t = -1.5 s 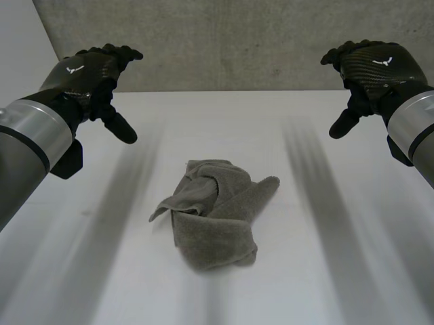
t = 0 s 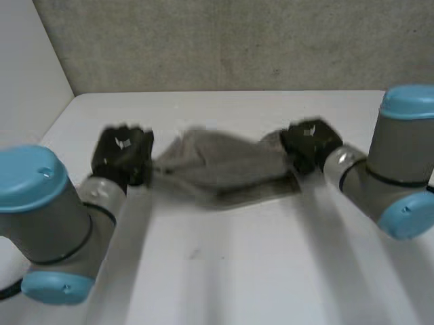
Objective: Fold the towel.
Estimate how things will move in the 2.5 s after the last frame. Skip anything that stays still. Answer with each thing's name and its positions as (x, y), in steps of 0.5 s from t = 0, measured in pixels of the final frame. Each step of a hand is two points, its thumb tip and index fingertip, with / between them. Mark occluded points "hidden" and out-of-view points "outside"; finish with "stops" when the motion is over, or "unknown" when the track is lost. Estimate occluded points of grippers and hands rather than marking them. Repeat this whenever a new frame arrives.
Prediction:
gray towel: (225, 167) (229, 183) (232, 198) (237, 207) (242, 206) (245, 204)
left hand: (149, 183)/(151, 135) (144, 214)/(156, 161) (140, 244)/(162, 187) (145, 261)/(170, 204) (162, 258)/(184, 207) (176, 255)/(195, 210)
right hand: (298, 171)/(281, 137) (310, 179)/(296, 152) (322, 188)/(311, 166) (329, 195)/(319, 175) (328, 199)/(318, 179) (327, 202)/(317, 181)

